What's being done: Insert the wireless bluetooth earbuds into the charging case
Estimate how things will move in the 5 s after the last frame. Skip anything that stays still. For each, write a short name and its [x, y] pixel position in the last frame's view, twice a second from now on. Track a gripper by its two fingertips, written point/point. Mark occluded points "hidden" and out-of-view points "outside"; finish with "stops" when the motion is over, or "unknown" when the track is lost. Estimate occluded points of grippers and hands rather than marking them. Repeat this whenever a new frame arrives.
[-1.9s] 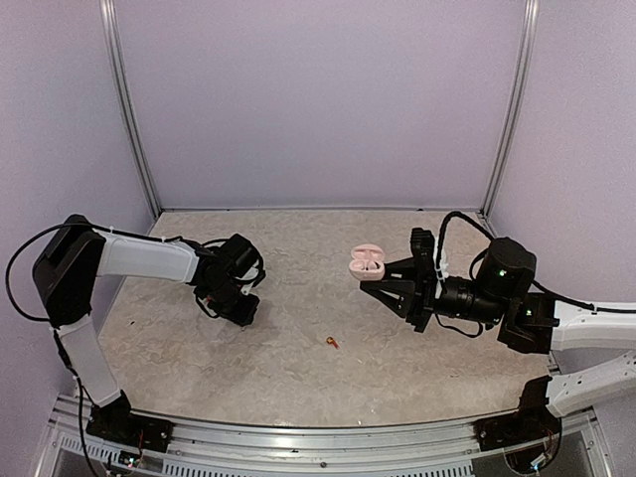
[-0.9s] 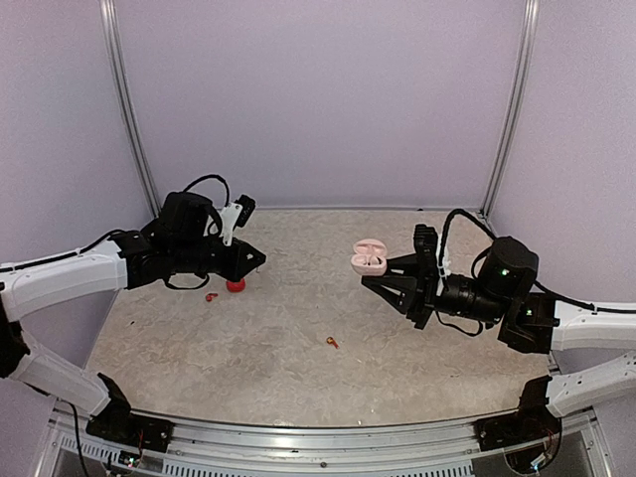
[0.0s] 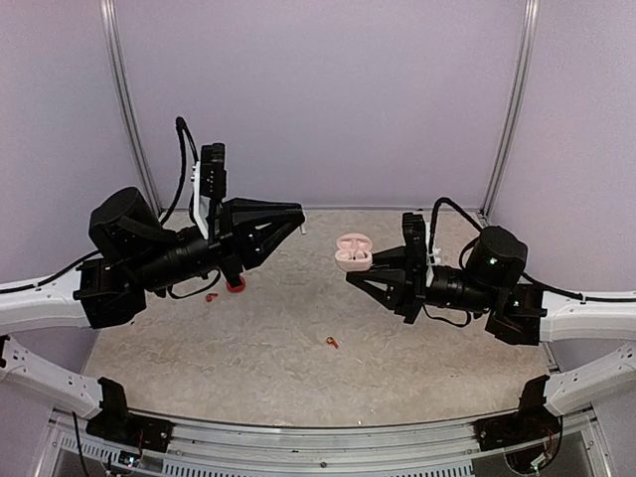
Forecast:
pale pink earbud: [302, 226] [321, 239] [339, 252] [348, 258] hidden [346, 261] [346, 259] [347, 255] [346, 256] [345, 257] [342, 262]
robot's left gripper: [300, 210]/[301, 214] [334, 240]/[336, 245] [344, 245]/[345, 250] [345, 246]/[347, 251] [346, 253]/[349, 260] [336, 249]/[342, 270] [316, 233]/[330, 269] [326, 238]/[341, 268] [327, 236]/[339, 258] [329, 239]/[337, 256] [328, 237]/[334, 250]

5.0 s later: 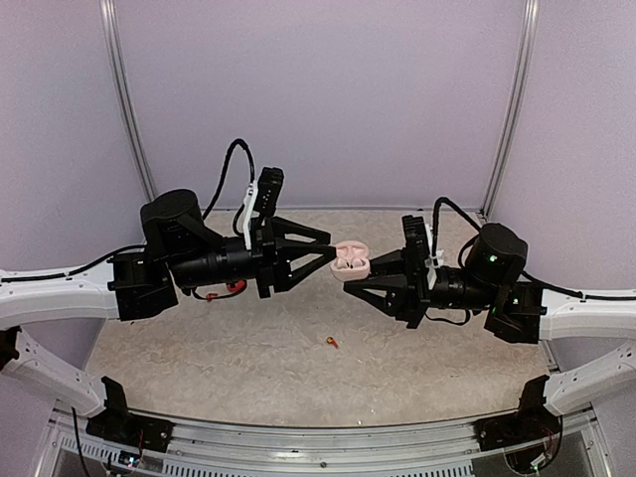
pink charging case: [351, 261] [354, 254] [353, 255] [352, 257] [352, 258] [352, 260] [351, 263] [350, 264] [349, 270] [361, 262] [378, 248]
robot's left gripper: [328, 237]/[334, 250] [310, 227]/[319, 248] [328, 238]/[335, 269] [334, 242]/[339, 262] [333, 241]/[339, 261] [330, 239]/[337, 271] [330, 243]/[334, 262] [331, 242]/[334, 279] [343, 260]/[343, 302] [322, 237]/[333, 298] [277, 213]/[307, 236]
robot's right gripper: [346, 286]/[346, 275] [349, 279]/[350, 268] [348, 279]/[349, 269] [347, 281]/[348, 270] [347, 283]/[348, 272] [347, 285]/[348, 274] [346, 289]/[346, 277] [346, 289]/[346, 277] [345, 291]/[345, 280] [347, 282]/[348, 272] [375, 262]/[378, 258]

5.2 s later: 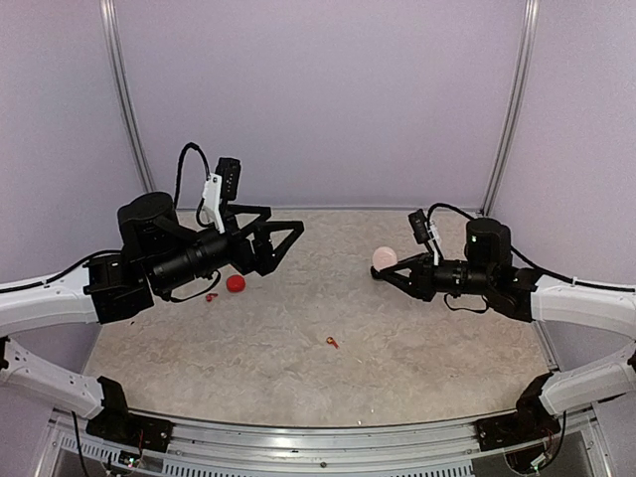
pink charging case: [385, 259] [379, 287] [378, 299] [378, 301] [378, 301] [378, 301] [378, 301] [378, 301] [378, 301] [378, 301] hidden
red charging case: [236, 283] [236, 283] [236, 283] [236, 283] [236, 283] [236, 283] [235, 283] [235, 283] [234, 283] [257, 293] [289, 296]
robot's left gripper: [269, 211]/[301, 224] [249, 159]/[275, 145] [242, 151]/[256, 128] [205, 206]/[227, 182] [189, 249]/[222, 235] [218, 264]/[252, 262] [218, 268]/[247, 272] [225, 276]/[247, 279] [228, 280]/[245, 283] [257, 294]/[273, 294] [285, 296]/[303, 291]
robot's right gripper: [382, 273]/[386, 271] [379, 311]/[384, 311] [379, 309]/[383, 310] [376, 298]/[391, 302] [403, 244]/[433, 238] [413, 230]/[440, 218] [406, 248]/[425, 232] [402, 255]/[416, 234] [404, 246]/[428, 231] [384, 270]/[404, 234] [332, 342]/[335, 298]

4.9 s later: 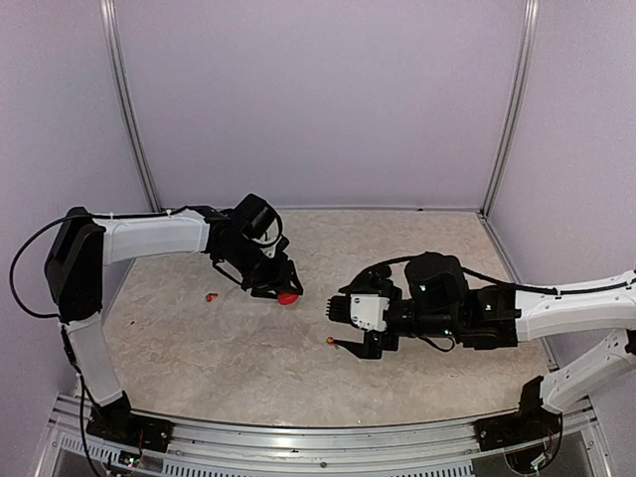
red charging case: [287, 296] [300, 296] [306, 300] [309, 302] hidden hidden hidden [341, 241] [345, 241] [343, 241] [337, 240]
robot's left gripper: [283, 297]/[300, 293] [296, 298]/[314, 292] [300, 305]/[319, 297] [303, 309]/[322, 302] [303, 307]/[322, 300] [294, 302]/[323, 290] [241, 207]/[272, 189] [228, 164]/[255, 172] [305, 221]/[313, 261] [331, 229]/[335, 260] [339, 239]/[341, 254]
robot's right gripper: [336, 340]/[343, 290] [309, 339]/[306, 314] [303, 333]/[299, 310] [301, 327]/[297, 306] [305, 312]/[303, 300] [310, 312]/[308, 304] [310, 288]/[312, 278] [346, 229]/[352, 218] [349, 237]/[352, 225] [349, 244]/[350, 231] [348, 246]/[349, 233]

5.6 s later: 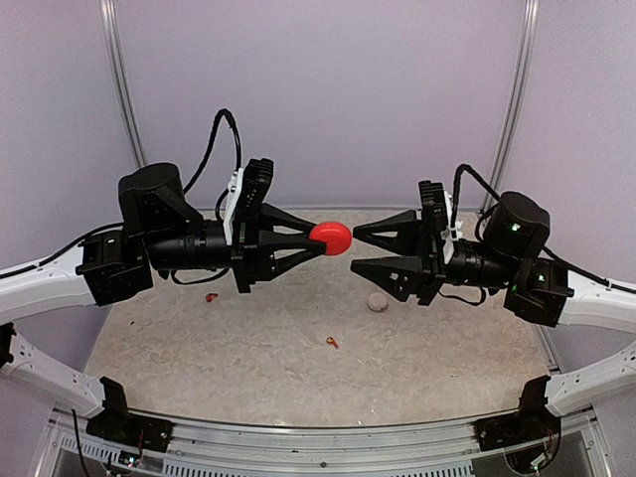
red charging case: [330, 238] [334, 243] [338, 249] [339, 250] [339, 251] [339, 254] [340, 259] stops
robot's left gripper: [322, 233]/[324, 246] [326, 238]/[328, 250] [330, 244]/[332, 256] [329, 235]/[333, 262] [327, 229]/[333, 255] [325, 223]/[331, 247] [318, 210]/[327, 237] [341, 237]/[344, 259] [345, 252]/[346, 264] [344, 249]/[345, 261] [344, 246]/[345, 258]
robot's right gripper: [353, 264]/[355, 232] [336, 270]/[336, 245] [336, 267]/[336, 249] [336, 264]/[336, 252] [336, 265]/[337, 252] [338, 268]/[338, 256] [338, 273]/[339, 261] [338, 275]/[339, 263] [339, 278]/[339, 266] [339, 278]/[340, 260] [339, 276]/[340, 260]

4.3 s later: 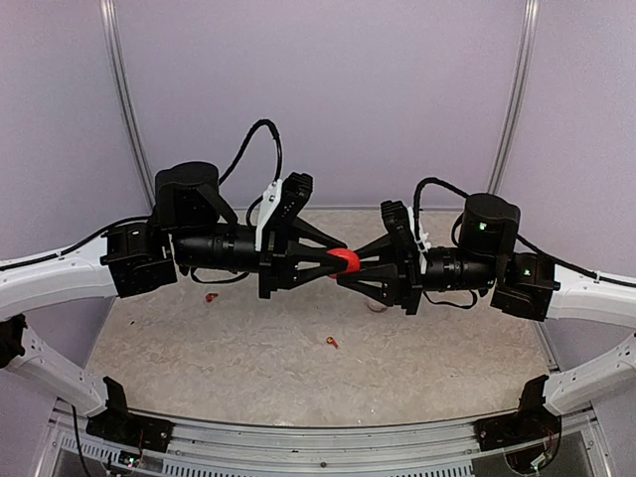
red charging case: [341, 263] [341, 260] [341, 258] [342, 257] [341, 256] [341, 257] [341, 258] [339, 260] [360, 260] [391, 257] [395, 259]
robot's left gripper: [345, 251]/[346, 263] [344, 248]/[345, 260] [344, 245]/[345, 257] [344, 243]/[346, 255] [344, 242]/[346, 254] [332, 227]/[338, 255] [328, 220]/[335, 247] [307, 197]/[317, 222] [316, 234]/[322, 260] [296, 290]/[310, 300] [313, 330]/[331, 332]
robot's right gripper: [339, 278]/[340, 262] [339, 278]/[340, 260] [339, 274]/[339, 263] [339, 275]/[339, 260] [339, 273]/[339, 262] [339, 273]/[339, 262] [339, 275]/[340, 263] [339, 281]/[339, 270] [354, 281]/[355, 270] [388, 274]/[390, 265] [393, 276]/[395, 268]

